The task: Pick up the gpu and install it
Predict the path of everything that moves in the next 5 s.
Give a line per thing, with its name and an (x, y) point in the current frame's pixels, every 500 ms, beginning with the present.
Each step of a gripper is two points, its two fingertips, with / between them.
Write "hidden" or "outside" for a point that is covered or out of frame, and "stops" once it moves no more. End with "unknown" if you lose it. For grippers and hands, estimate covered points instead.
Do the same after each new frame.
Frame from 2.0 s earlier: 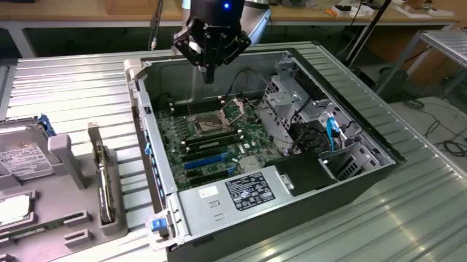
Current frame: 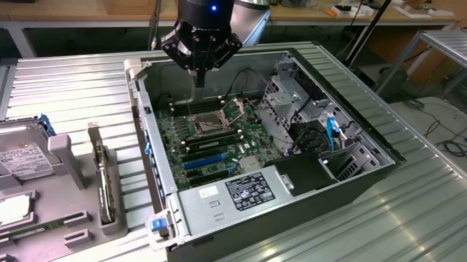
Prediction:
gripper: (200, 83)/(200, 83) (195, 84)/(195, 84) (190, 86)/(190, 86) (185, 88)/(185, 88) (184, 88)/(184, 88) (180, 91)/(180, 91) (172, 93)/(172, 93) (164, 96)/(163, 96) (154, 99)/(153, 99) (143, 102)/(143, 102) (130, 106)/(130, 106)

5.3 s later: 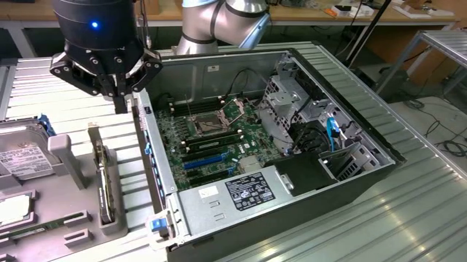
gripper: (123, 109)/(123, 109) (112, 114)/(111, 114) (96, 120)/(96, 120) (89, 123)/(88, 123) (89, 123)/(88, 123) (89, 123)/(88, 123) (89, 124)/(89, 124) (90, 127)/(90, 127) (91, 128)/(91, 128) (92, 130)/(91, 130) (93, 132)/(92, 132)

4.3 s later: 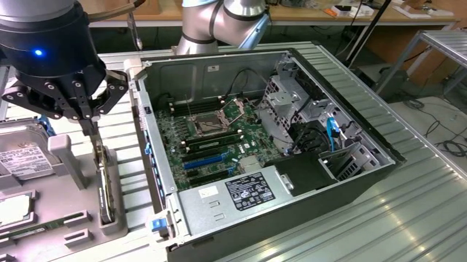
gripper: (92, 129)/(91, 129) (93, 131)/(92, 131) (94, 134)/(93, 134) (94, 135)/(94, 135) (96, 137)/(95, 137) (97, 140)/(97, 141) (99, 146)/(98, 146) (100, 150)/(100, 150) (102, 155)/(101, 155) (101, 160)/(101, 160) (100, 167)/(100, 167)

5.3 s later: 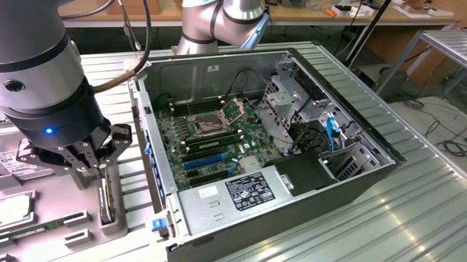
gripper: (99, 172)/(99, 172) (100, 176)/(99, 176) (109, 174)/(89, 178) (110, 181)/(90, 185) (111, 184)/(92, 188) (115, 187)/(92, 192) (110, 184)/(88, 189) (114, 184)/(92, 189) (115, 186)/(93, 191) (110, 188)/(98, 190) (109, 188)/(99, 190)

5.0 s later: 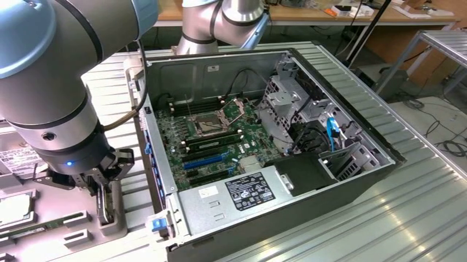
graphics card: (103, 184) (103, 184) (102, 184) (100, 182) (97, 179) (93, 174) (92, 172) (92, 171) (91, 169) (88, 164) (84, 157)
gripper: (109, 188)/(99, 190) (109, 188)/(99, 190) (109, 188)/(99, 190) (108, 185)/(97, 188) (104, 179)/(92, 181) (98, 171)/(86, 173) (97, 168)/(85, 171) (97, 168)/(84, 171) (96, 167)/(83, 170) (93, 161)/(80, 164) (89, 153)/(75, 156)

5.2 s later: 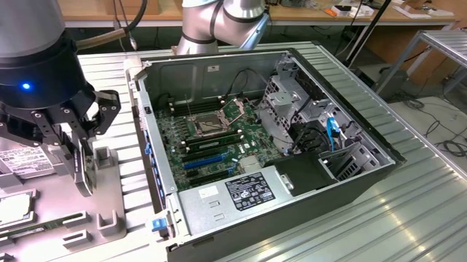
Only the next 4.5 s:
graphics card: (82, 154) (80, 151) (77, 147) (74, 141) (69, 135) (66, 130) (67, 127) (76, 123) (83, 121) (87, 119)
gripper: (87, 150)/(73, 152) (85, 146)/(71, 149) (84, 143)/(69, 146) (79, 135)/(63, 137) (74, 125)/(58, 127) (70, 116)/(53, 119) (70, 113)/(52, 115) (78, 110)/(61, 113) (86, 107)/(70, 109) (91, 104)/(75, 107)

